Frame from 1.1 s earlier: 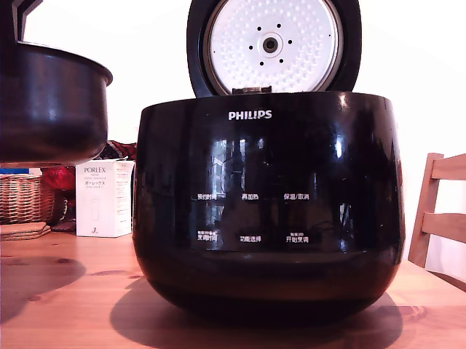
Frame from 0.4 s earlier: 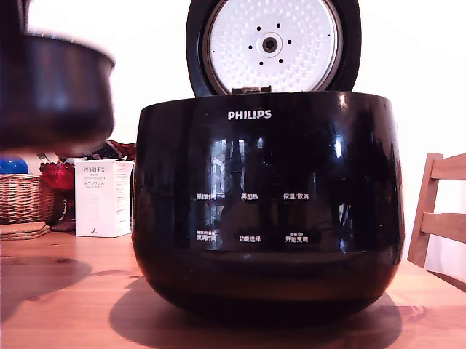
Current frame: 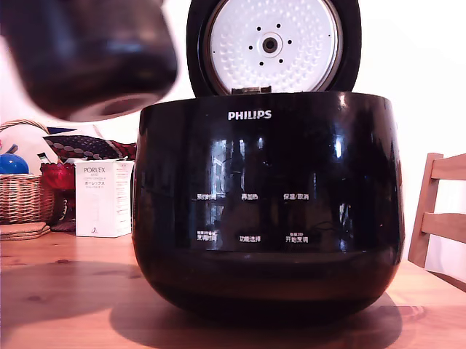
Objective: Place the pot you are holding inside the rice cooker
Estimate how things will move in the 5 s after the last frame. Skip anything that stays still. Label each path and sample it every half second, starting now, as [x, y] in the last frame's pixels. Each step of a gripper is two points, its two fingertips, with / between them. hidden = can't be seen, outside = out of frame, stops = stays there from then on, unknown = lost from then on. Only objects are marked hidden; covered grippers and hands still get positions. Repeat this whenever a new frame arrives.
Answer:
black inner pot: [86, 48] [179, 32] [253, 41] [260, 60] [262, 101] [262, 108] [263, 112] [266, 126] [267, 143] stops
black robot gripper: outside outside outside [217, 40]/[225, 34] [216, 94]/[225, 87] [216, 102]/[226, 96] [219, 105]/[229, 98] [216, 107]/[231, 100] [203, 98]/[217, 92] [171, 68]/[181, 63] [139, 38]/[145, 34]

